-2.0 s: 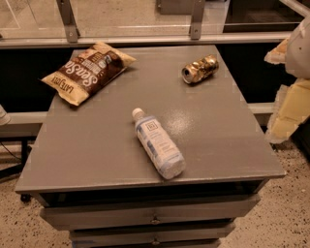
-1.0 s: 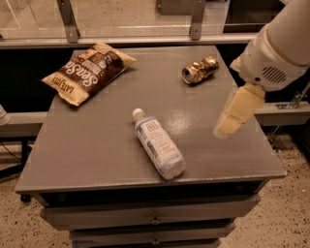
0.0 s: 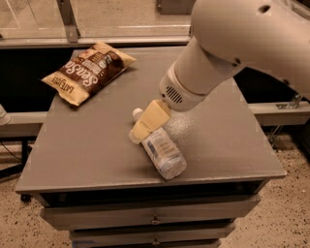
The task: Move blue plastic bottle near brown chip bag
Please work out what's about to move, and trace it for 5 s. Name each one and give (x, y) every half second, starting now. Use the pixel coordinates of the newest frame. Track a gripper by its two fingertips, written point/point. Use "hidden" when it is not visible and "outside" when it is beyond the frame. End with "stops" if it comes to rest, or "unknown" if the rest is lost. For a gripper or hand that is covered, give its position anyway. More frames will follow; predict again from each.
clear plastic bottle with blue label: (159, 144) (159, 144) (159, 145) (159, 146) (159, 146) (167, 140) (175, 133) (186, 123) (197, 111) (196, 106) (191, 104)
robot gripper with yellow fingers: (134, 139)/(177, 84) (117, 147)/(167, 96) (117, 148)/(162, 106) (126, 147)/(160, 115) (135, 145)/(157, 124) (141, 137)/(165, 118) (148, 128)/(172, 110) (159, 114)/(181, 97) (173, 100)/(192, 84) (176, 95)/(193, 79) (174, 93)/(190, 77)

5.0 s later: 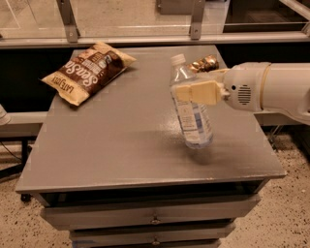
clear plastic bottle with blue label: (191, 104) (189, 101) (183, 93) (175, 83) (157, 72) (140, 64) (132, 59) (126, 53) (121, 52) (116, 54) (114, 54)
robot gripper with yellow fingers: (174, 93)/(190, 77) (173, 91)/(189, 75) (169, 86)/(186, 67) (163, 79)/(183, 56) (145, 73)/(166, 46) (125, 65)/(146, 38) (116, 59)/(136, 33) (110, 52)/(129, 28) (104, 51)/(124, 28) (100, 51)/(120, 31) (98, 50)/(118, 32)

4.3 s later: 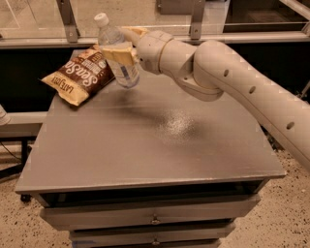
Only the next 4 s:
clear plastic bottle with blue label: (117, 53) (114, 54) (112, 55) (111, 56) (113, 56) (115, 57) stops
robot gripper with yellow fingers: (101, 51)/(120, 30) (99, 50)/(118, 31) (97, 49)/(117, 33) (97, 49)/(117, 34) (100, 50)/(120, 35) (102, 50)/(123, 36) (97, 60)/(136, 34) (100, 64)/(145, 33) (117, 67)/(163, 29)

